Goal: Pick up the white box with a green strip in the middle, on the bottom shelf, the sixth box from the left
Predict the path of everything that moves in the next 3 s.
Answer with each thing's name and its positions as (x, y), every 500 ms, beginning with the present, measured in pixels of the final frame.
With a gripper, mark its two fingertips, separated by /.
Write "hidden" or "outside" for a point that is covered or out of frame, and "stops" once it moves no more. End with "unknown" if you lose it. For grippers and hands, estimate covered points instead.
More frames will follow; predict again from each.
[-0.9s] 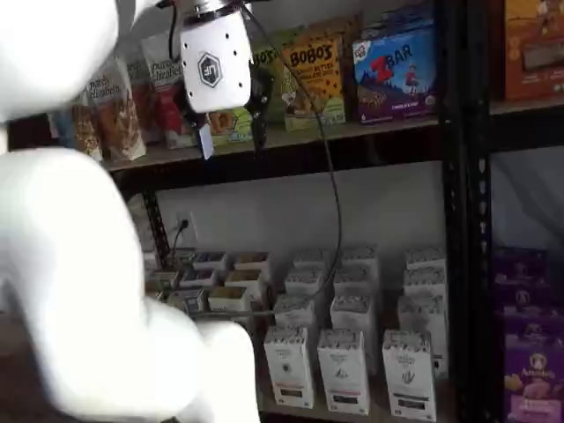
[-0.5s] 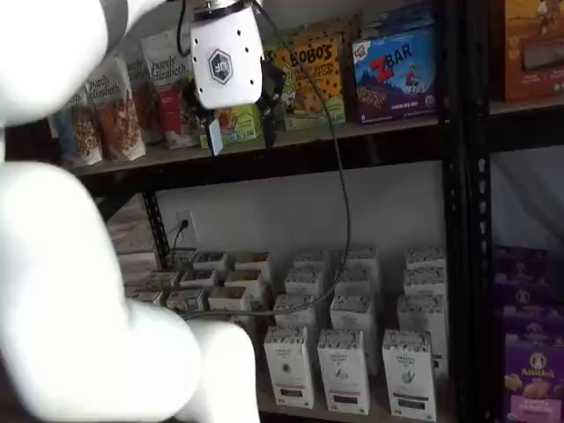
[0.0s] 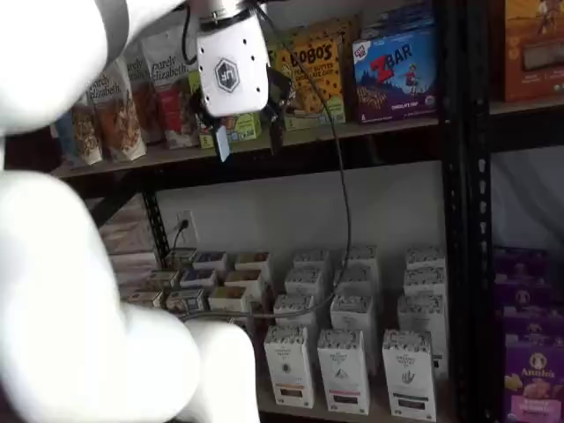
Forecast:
gripper: (226, 153)/(275, 148) (246, 188)/(292, 184) (264, 236)/(308, 231) (281, 267)/(323, 262) (294, 285)/(335, 280) (300, 303)/(340, 300) (306, 328)/(344, 326)

